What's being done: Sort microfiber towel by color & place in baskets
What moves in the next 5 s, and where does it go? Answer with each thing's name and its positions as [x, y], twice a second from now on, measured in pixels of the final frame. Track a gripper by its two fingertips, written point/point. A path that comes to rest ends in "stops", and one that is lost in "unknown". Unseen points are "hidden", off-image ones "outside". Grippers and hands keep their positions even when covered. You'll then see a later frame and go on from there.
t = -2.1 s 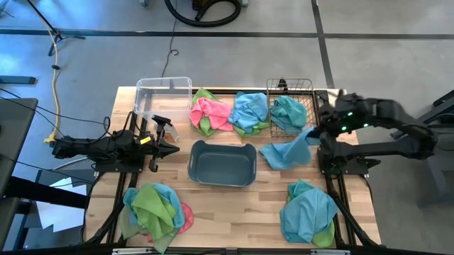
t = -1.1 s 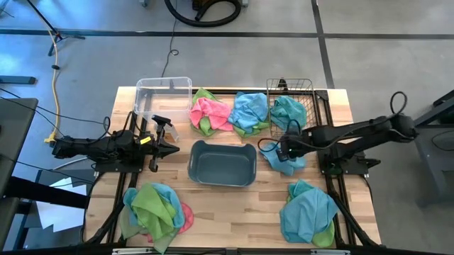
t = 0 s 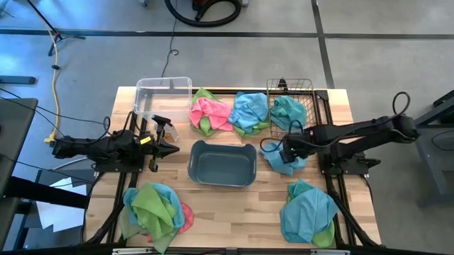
light blue microfiber towel: [284, 158] [284, 158] [284, 158] [283, 158] [282, 157] [282, 141] [281, 124] [282, 109] [286, 104] [288, 111] [289, 115]
robot's right gripper: [287, 158]/[299, 154] [279, 152]/[291, 150] [283, 157]/[295, 154] [281, 157]/[293, 154] [287, 157]/[291, 156] [294, 156]/[294, 156] [283, 149]/[283, 149] [286, 101]/[286, 101] [291, 86]/[291, 86] [289, 106]/[289, 106] [289, 114]/[290, 112]

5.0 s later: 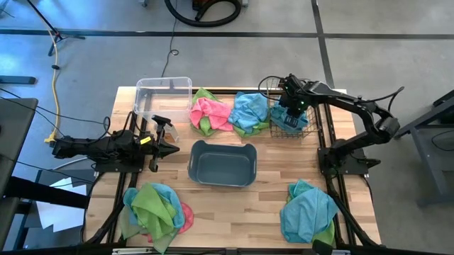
robot's right gripper: [289, 114]/[290, 112] [290, 116]/[293, 107] [285, 98]/[290, 89] [287, 106]/[291, 101] [288, 115]/[288, 115] [288, 93]/[290, 92] [269, 89]/[274, 85] [258, 108]/[262, 103] [281, 158]/[288, 150] [298, 184]/[305, 176] [317, 203]/[325, 196]

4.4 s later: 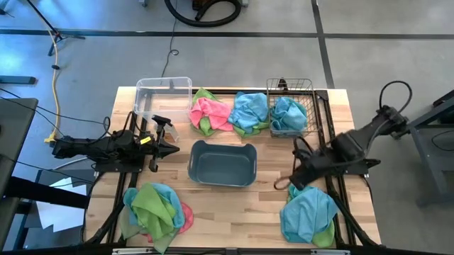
light blue microfiber towel: [307, 215] [306, 215] [305, 216] [304, 218] [304, 218] [306, 217] [303, 209] [284, 190] [249, 162] [226, 141] [227, 142]
robot's right gripper: [294, 178]/[302, 170] [314, 202]/[321, 194] [309, 204]/[317, 198] [304, 207]/[313, 202] [303, 207]/[313, 203] [304, 207]/[308, 204] [310, 199]/[310, 198] [297, 191]/[297, 191] [257, 151]/[257, 151] [234, 140]/[234, 140] [237, 139]/[237, 139]

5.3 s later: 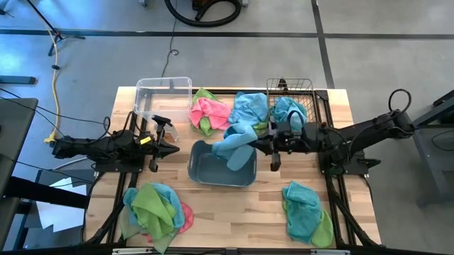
light blue microfiber towel: [236, 145] [234, 141] [256, 83] [299, 85] [294, 97] [291, 105] stops
robot's right gripper: [246, 142]/[246, 142] [245, 133]/[245, 133] [267, 75]/[267, 75] [299, 73]/[299, 73] [300, 87]/[300, 87] [291, 102]/[292, 102] [286, 105]/[291, 104] [286, 91]/[297, 89] [275, 81]/[285, 79] [252, 94]/[257, 88] [263, 119]/[267, 108]

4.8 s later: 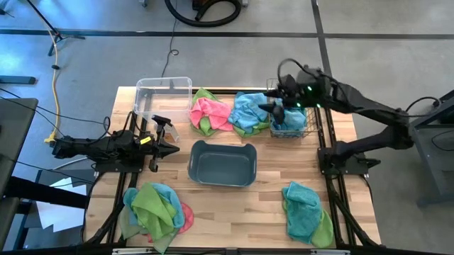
light blue microfiber towel: [249, 110] [249, 110] [249, 110] [249, 110] [249, 110] [249, 112] [249, 113] [248, 112] [243, 102] [238, 91] [261, 94]
robot's right gripper: [259, 106]/[264, 96] [260, 137]/[262, 126] [256, 137]/[258, 124] [246, 122]/[252, 112] [242, 109]/[249, 100] [248, 112]/[255, 102] [251, 115]/[256, 105] [251, 113]/[252, 112] [246, 97]/[246, 97] [244, 75]/[244, 75] [269, 77]/[269, 77]

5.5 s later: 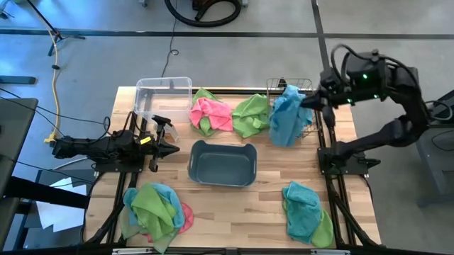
light blue microfiber towel: [289, 120] [294, 152] [290, 163] [290, 166] [290, 167] [290, 167] [291, 166] [292, 165] [275, 151] [275, 115] [259, 135]
robot's right gripper: [298, 106]/[298, 106] [302, 138]/[302, 138] [297, 155]/[297, 155] [293, 163]/[293, 162] [287, 172]/[292, 161] [291, 174]/[299, 160] [289, 170]/[298, 158] [295, 164]/[296, 164] [278, 155]/[278, 154] [275, 119]/[275, 119] [259, 138]/[259, 137]

